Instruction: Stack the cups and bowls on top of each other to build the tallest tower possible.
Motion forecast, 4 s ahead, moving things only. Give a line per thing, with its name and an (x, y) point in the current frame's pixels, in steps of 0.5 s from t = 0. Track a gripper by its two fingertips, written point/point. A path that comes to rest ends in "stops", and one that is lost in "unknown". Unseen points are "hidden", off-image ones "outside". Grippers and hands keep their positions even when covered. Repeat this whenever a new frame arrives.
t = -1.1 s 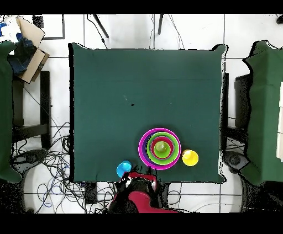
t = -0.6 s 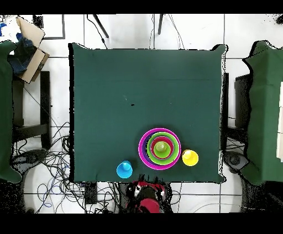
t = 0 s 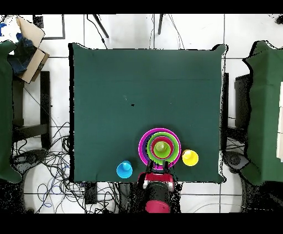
gripper: (154, 160)/(164, 161) (139, 176)/(148, 174) (135, 181)/(143, 181) (137, 177)/(146, 177) (137, 171)/(145, 170) (136, 162)/(144, 161) (136, 157)/(144, 156) (134, 155)/(141, 154) (130, 158)/(138, 156)

